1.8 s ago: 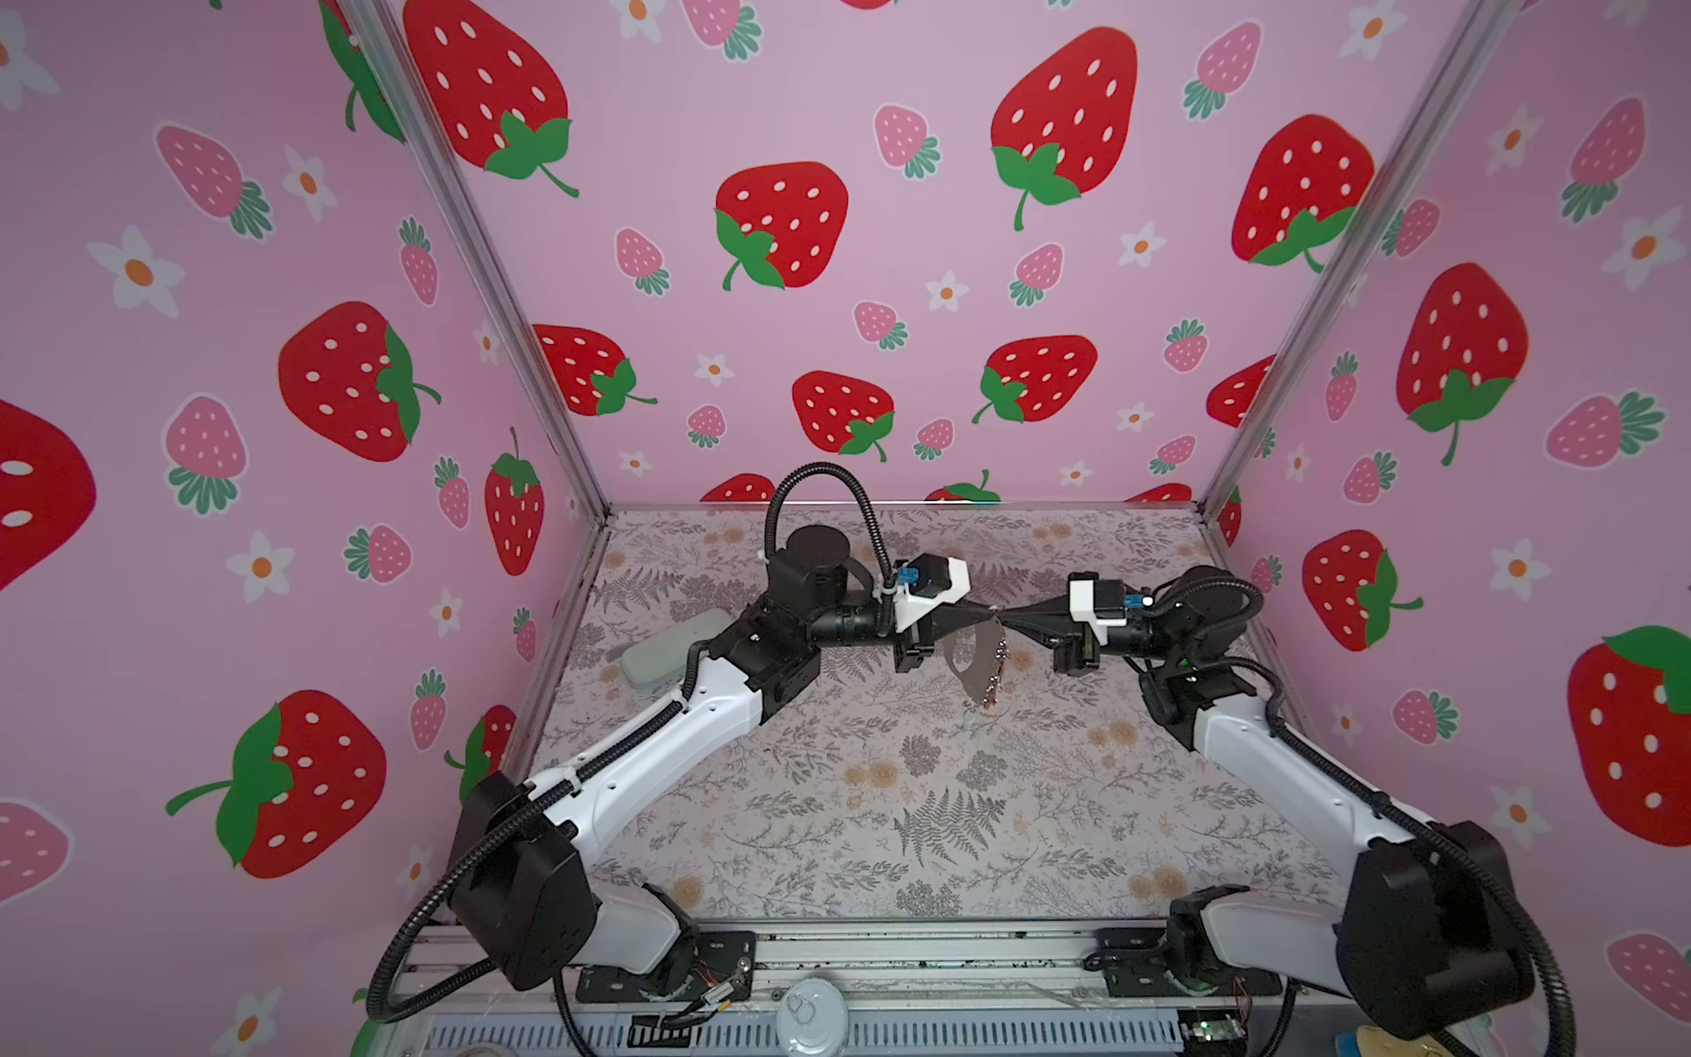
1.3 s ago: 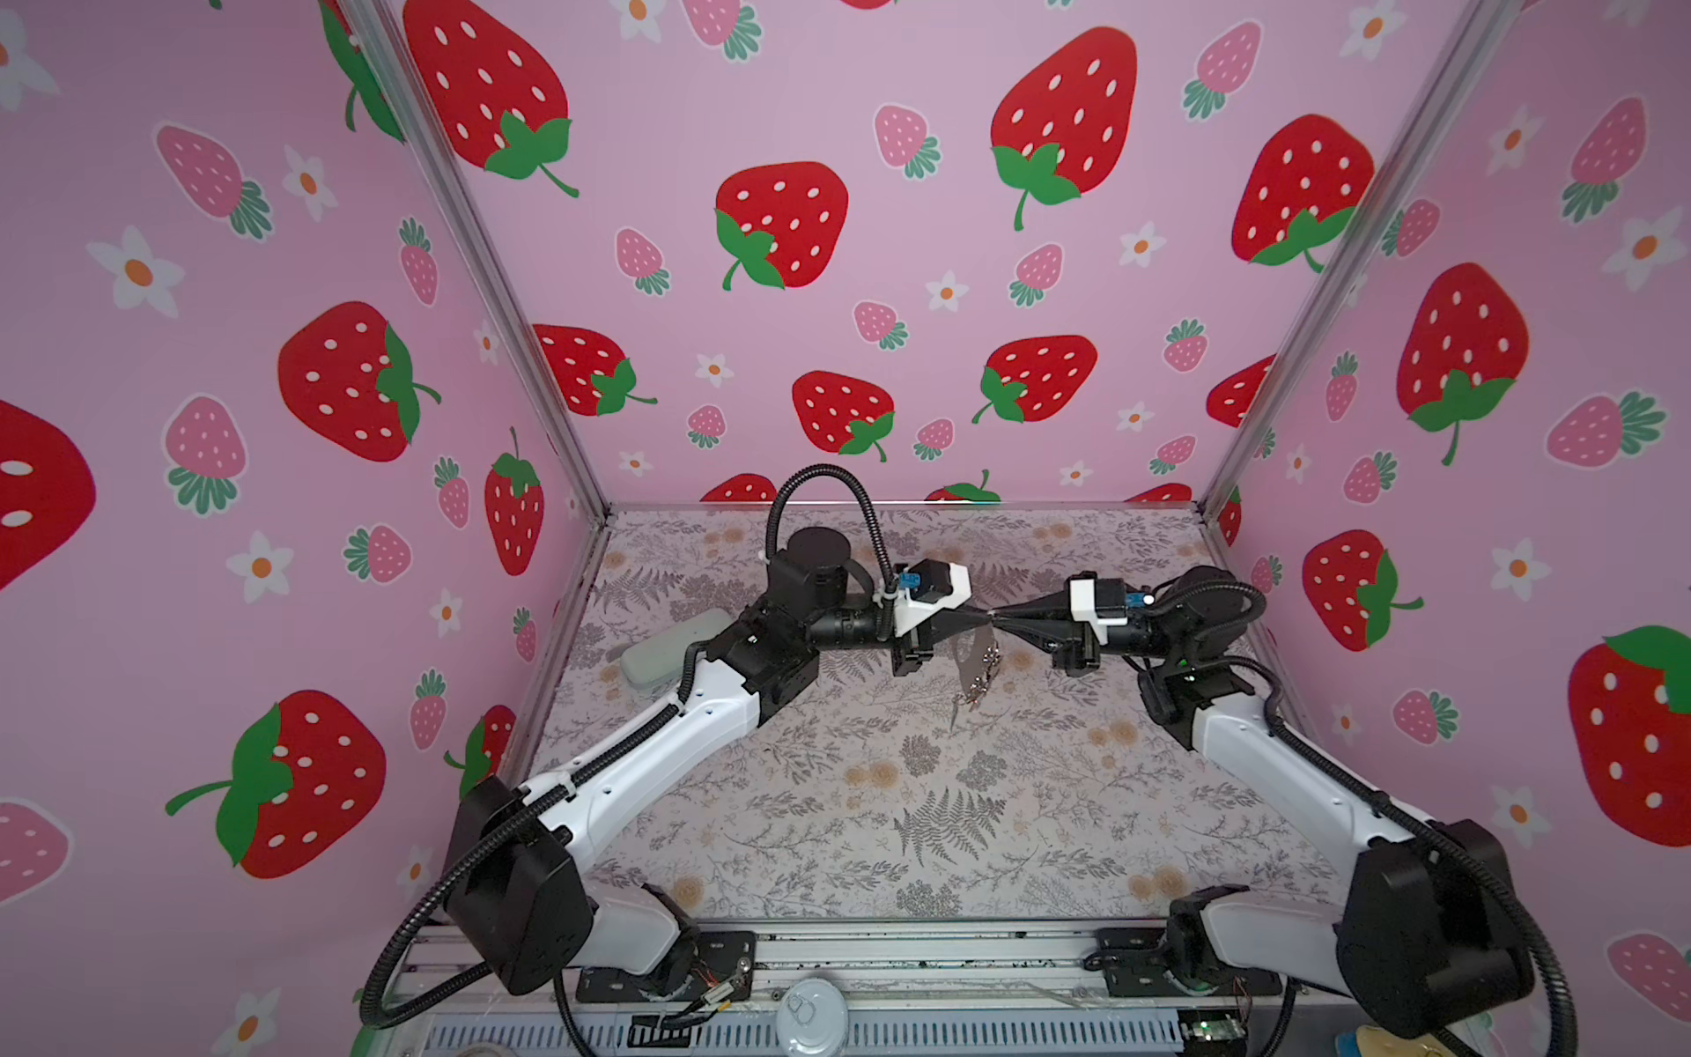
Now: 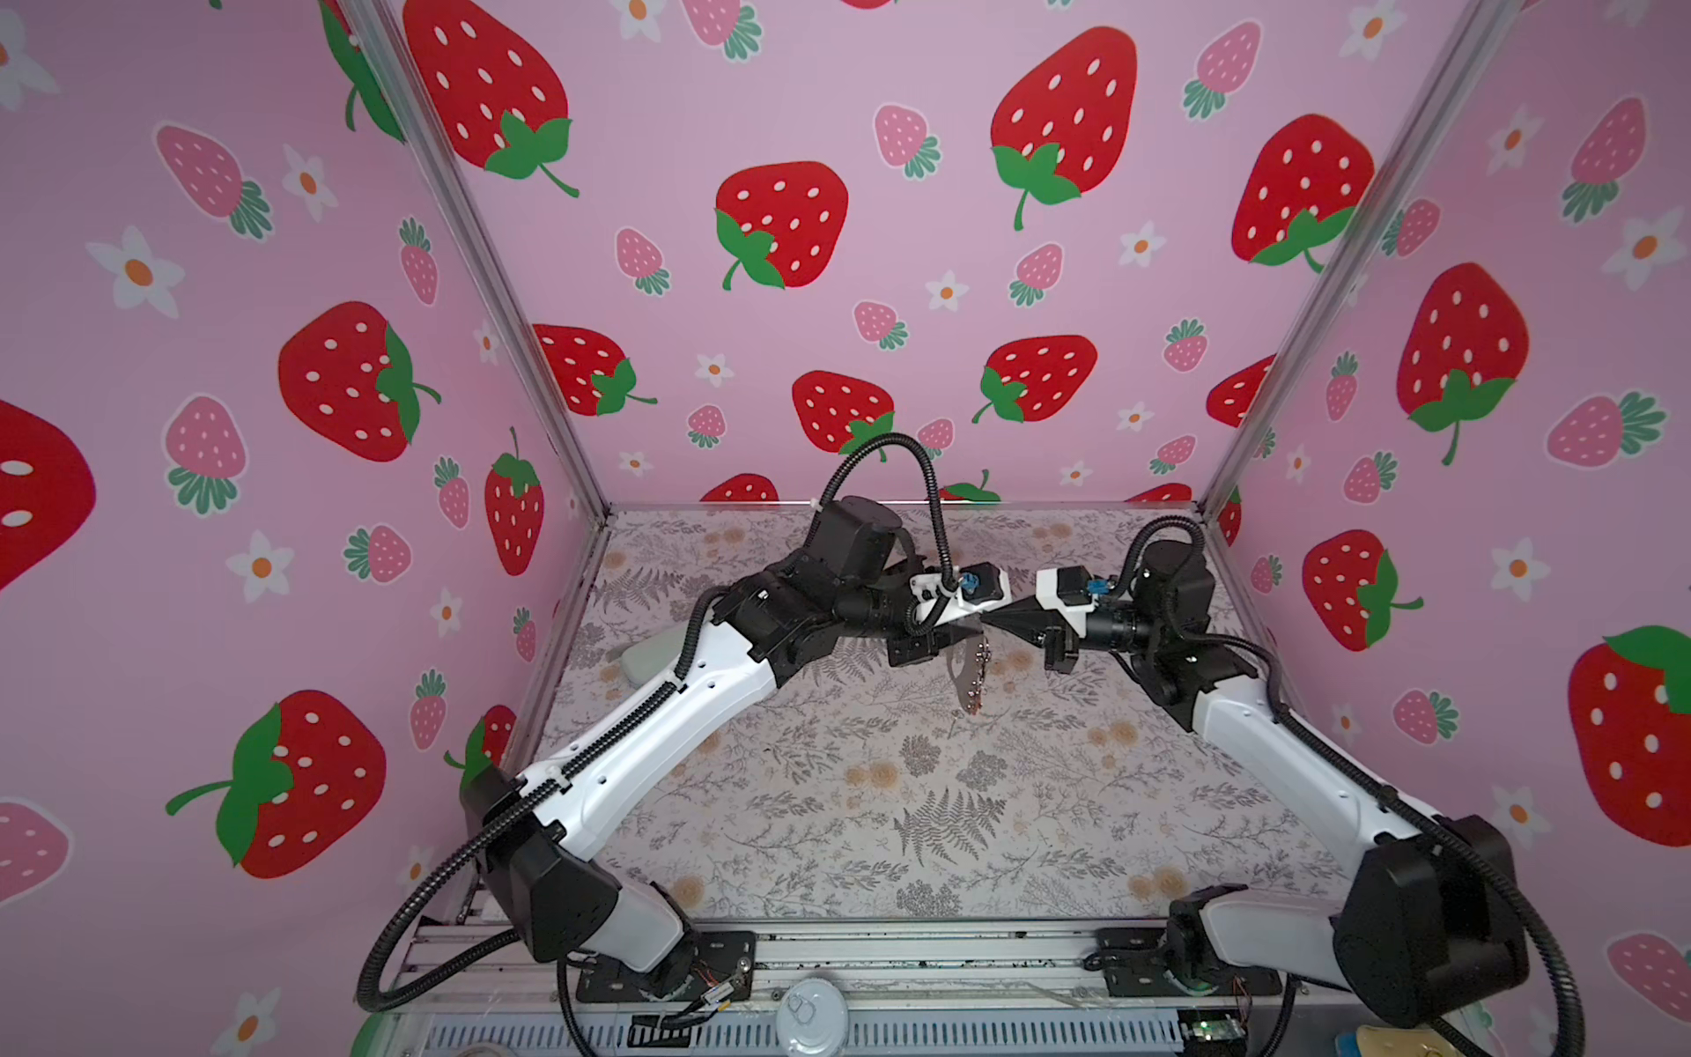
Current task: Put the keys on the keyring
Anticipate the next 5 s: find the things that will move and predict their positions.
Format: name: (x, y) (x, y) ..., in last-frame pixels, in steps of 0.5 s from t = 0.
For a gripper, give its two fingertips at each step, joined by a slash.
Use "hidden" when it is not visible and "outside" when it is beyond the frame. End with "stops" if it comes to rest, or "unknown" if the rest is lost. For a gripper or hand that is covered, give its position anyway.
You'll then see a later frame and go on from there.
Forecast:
metal keyring plate with tagged keys: (967, 666) (967, 671) (966, 671) (968, 662) (972, 646) (977, 648) (979, 645) (982, 631) (984, 620) (993, 604) (1004, 584)
robot's left gripper: (974, 601)/(978, 630) (980, 606)/(984, 627) (981, 613)/(982, 620) (984, 614)/(984, 614) (989, 602)/(989, 602) (994, 599)/(994, 599) (992, 587)/(992, 587) (997, 573)/(997, 573) (1013, 560)/(1013, 561) (1019, 545)/(1019, 545) (1000, 532)/(1000, 532)
robot's right gripper: (980, 616)/(980, 615) (978, 620)/(978, 620) (978, 621)/(978, 620) (983, 623)/(985, 608) (987, 617)/(989, 602) (989, 611)/(992, 596) (991, 606)/(991, 603) (991, 596)/(991, 594) (990, 580)/(991, 578) (993, 577)/(1001, 560) (1029, 577)/(1049, 549)

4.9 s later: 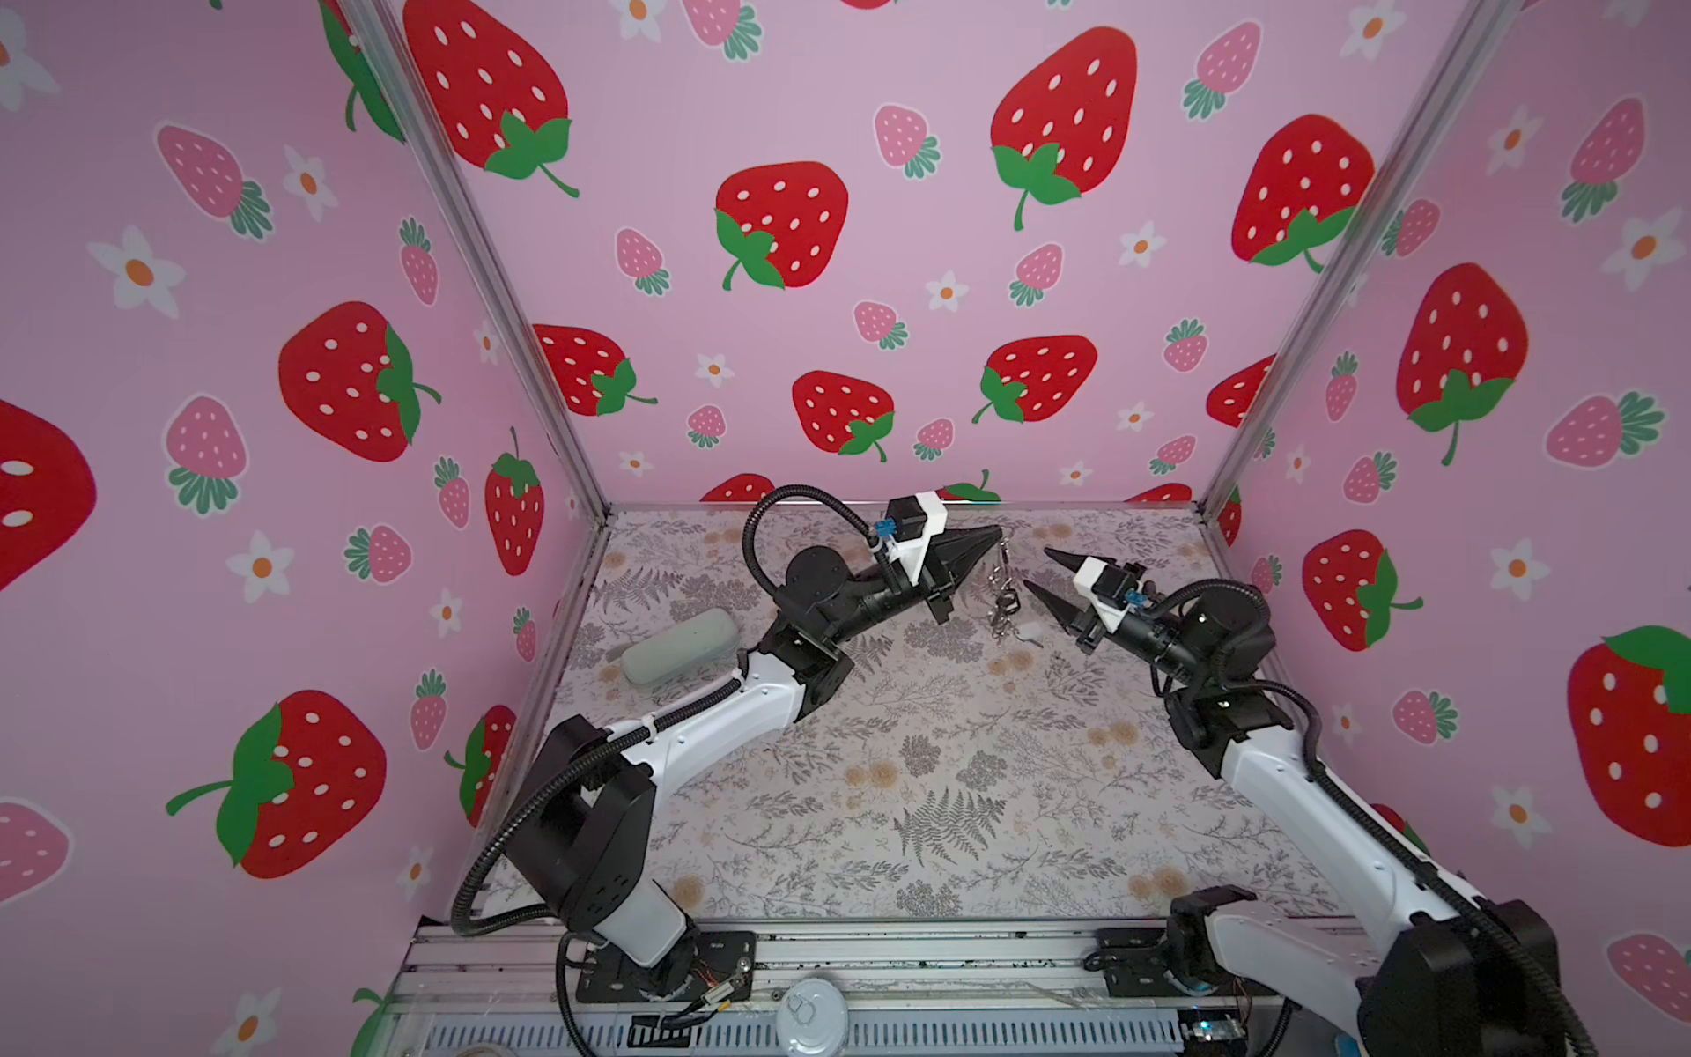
metal keyring plate with tagged keys: (1004, 581) (1001, 602) (1016, 608) (1016, 614) (998, 600) (998, 608) (1002, 627) (993, 632) (988, 638) stops
robot's left gripper: (999, 531)/(999, 531) (1008, 543)/(1008, 544) (1013, 553)/(1013, 553) (1015, 561)/(1015, 561) (1010, 557)/(1013, 566) (967, 541)/(977, 568) (951, 573)/(962, 610) (964, 581)/(972, 623) (970, 593)/(972, 633) (973, 596)/(972, 639) (973, 623)/(972, 639)
robot's right gripper: (1025, 579)/(1044, 551) (1028, 564)/(1037, 545) (1023, 568)/(1028, 552) (1021, 566)/(1023, 557) (1018, 560)/(1018, 560) (1014, 572)/(1014, 572) (1011, 586)/(1011, 586) (1004, 597)/(1004, 597) (999, 602)/(999, 602) stops

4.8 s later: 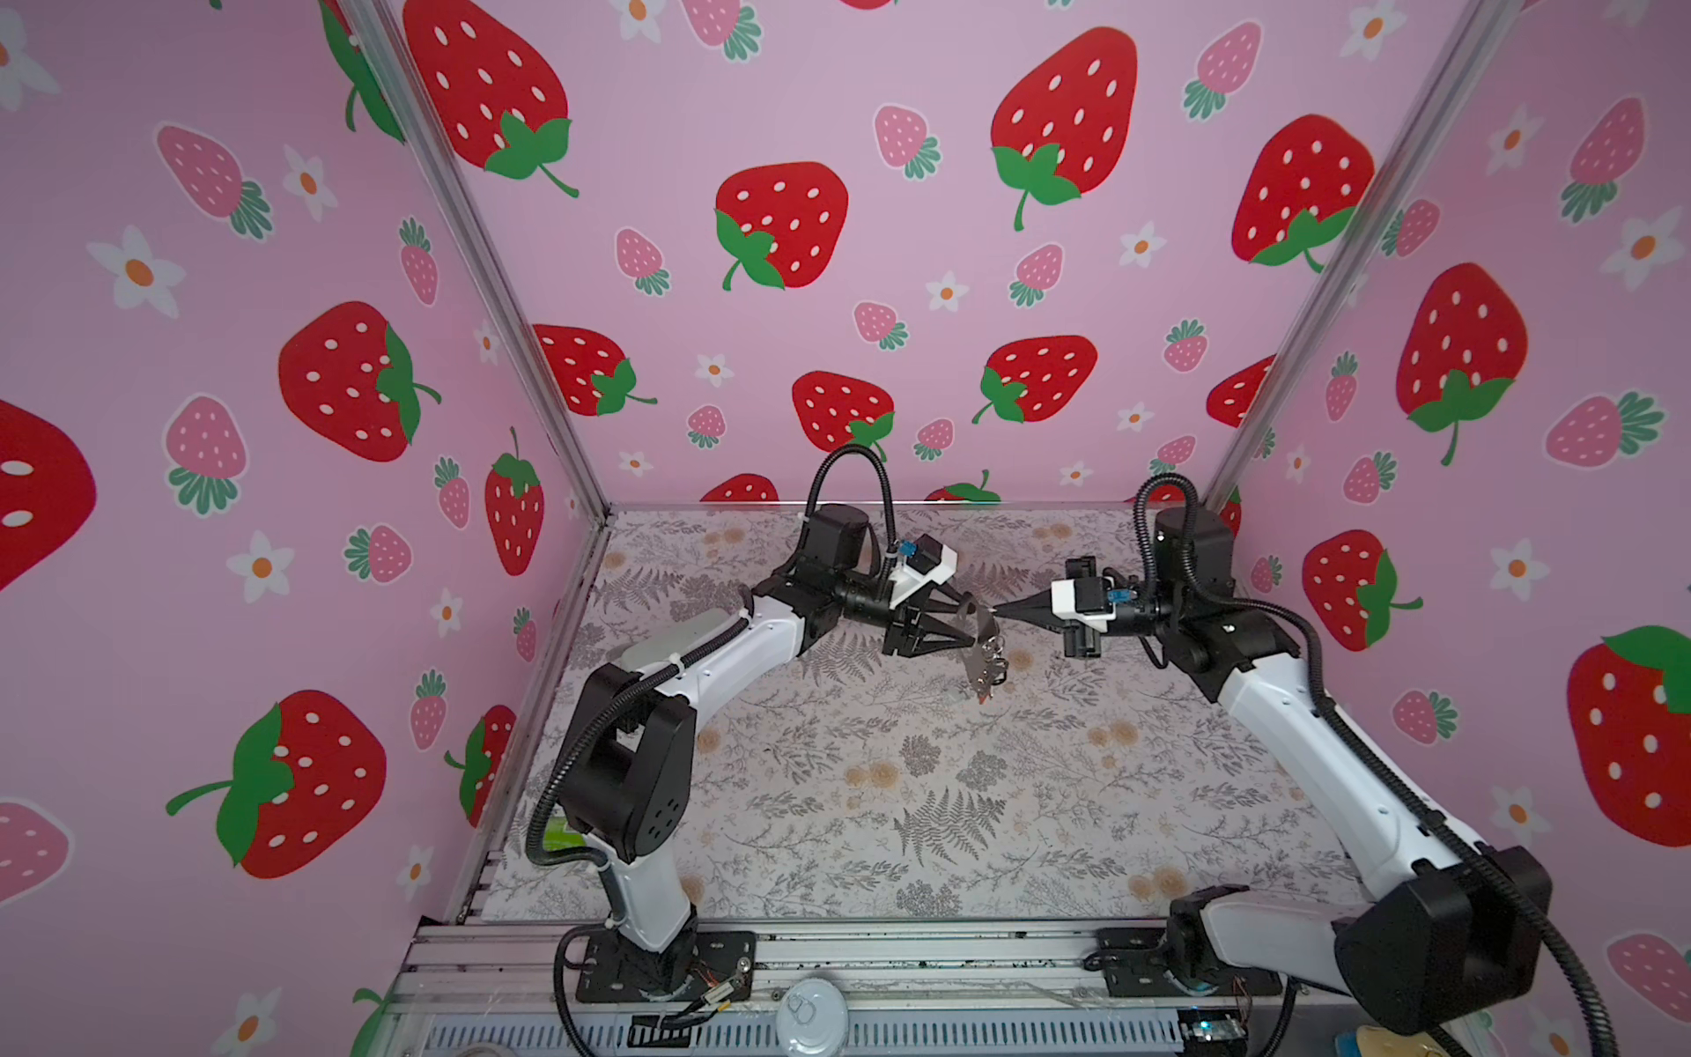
metal keyring plate with tagged keys: (980, 647) (973, 648) (951, 652) (943, 663) (912, 661) (914, 650) hidden hidden hidden (978, 676) (958, 678)
robot's left gripper: (975, 612)/(973, 640) (971, 628)/(971, 634) (954, 641)/(954, 642) (947, 652)/(947, 652) (922, 652)/(922, 652) (922, 626)/(922, 626) (934, 608)/(934, 608) (942, 599)/(942, 599) (930, 597)/(930, 597) (931, 626)/(931, 626) (996, 678)/(996, 678)
robot's right gripper: (995, 609)/(995, 609) (995, 605)/(995, 605) (997, 624)/(997, 619) (993, 668)/(997, 645) (988, 667)/(997, 638) (977, 679)/(984, 647) (973, 652)/(982, 627) (973, 649)/(984, 625) (987, 657)/(998, 636) (1060, 632)/(1092, 618) (1142, 625)/(1186, 625)

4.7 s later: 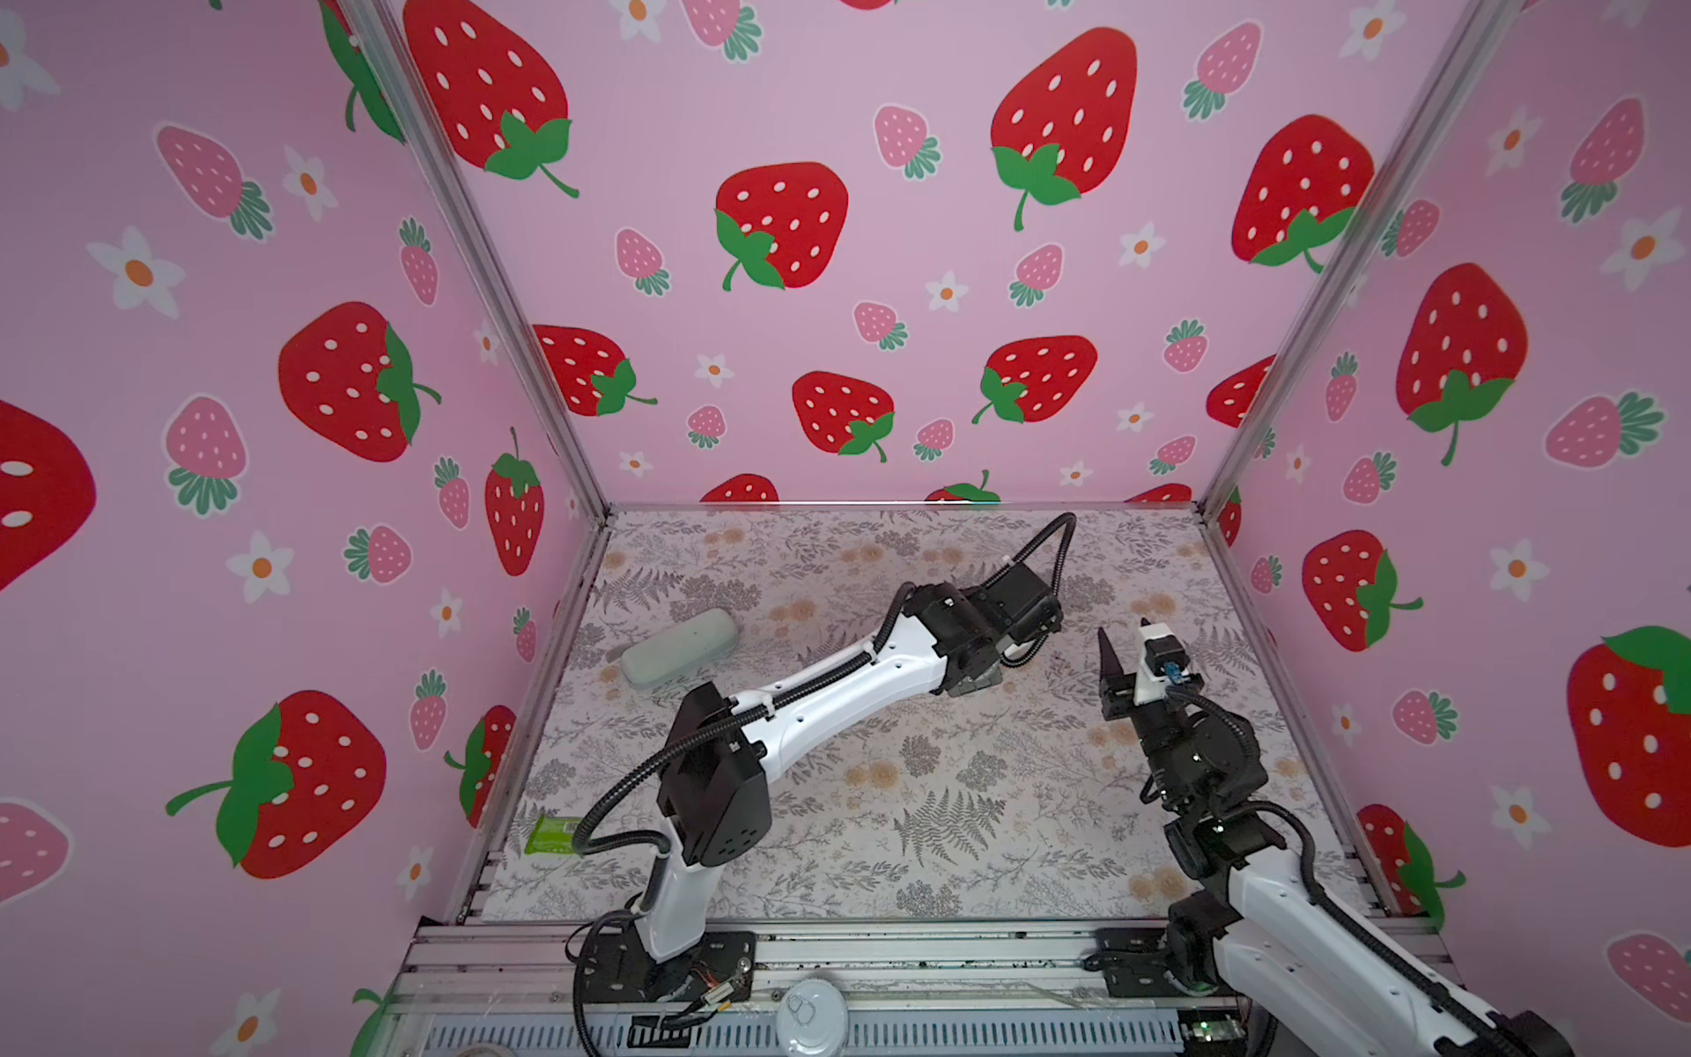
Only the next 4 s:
metal keyring plate with tagged keys: (978, 676) (945, 679) (912, 682) (868, 662) stops
robot's left gripper: (958, 644)/(958, 645) (992, 694)/(992, 694) (918, 664)/(919, 665) (863, 647)/(868, 647) (812, 636)/(836, 635) (783, 607)/(821, 613) (823, 652)/(863, 669) (742, 629)/(794, 642) (675, 661)/(730, 661)
robot's right gripper: (1103, 627)/(1141, 621) (1133, 628)/(1177, 627) (1097, 615)/(1138, 611) (1077, 603)/(1118, 597) (1097, 616)/(1150, 610) (1103, 624)/(1173, 620) (1091, 635)/(1158, 628) (1088, 668)/(1151, 658) (1092, 641)/(1155, 633)

